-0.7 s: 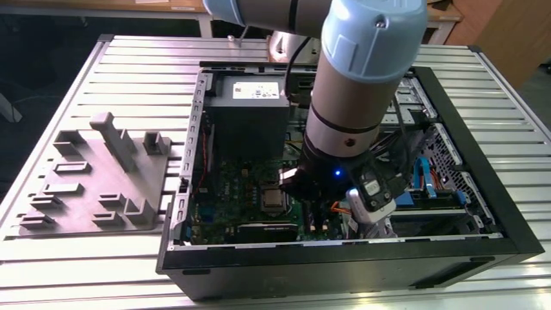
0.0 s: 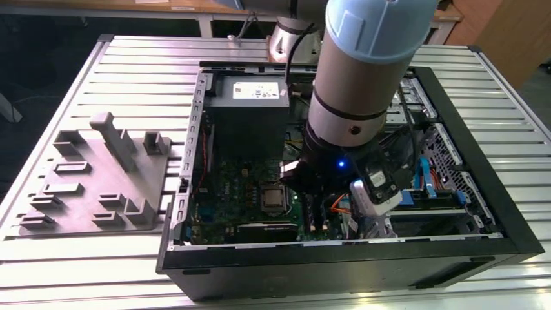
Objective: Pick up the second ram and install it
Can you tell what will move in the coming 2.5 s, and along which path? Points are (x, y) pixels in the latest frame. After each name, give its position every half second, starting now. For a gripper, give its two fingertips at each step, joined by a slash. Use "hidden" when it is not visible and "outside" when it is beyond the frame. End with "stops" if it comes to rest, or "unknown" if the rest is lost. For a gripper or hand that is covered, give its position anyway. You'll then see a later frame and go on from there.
gripper: (318, 206)/(318, 206) (319, 202)/(319, 202) (320, 202)/(319, 202) (319, 201)/(319, 201) (318, 195)/(318, 195) (318, 192)/(318, 192)

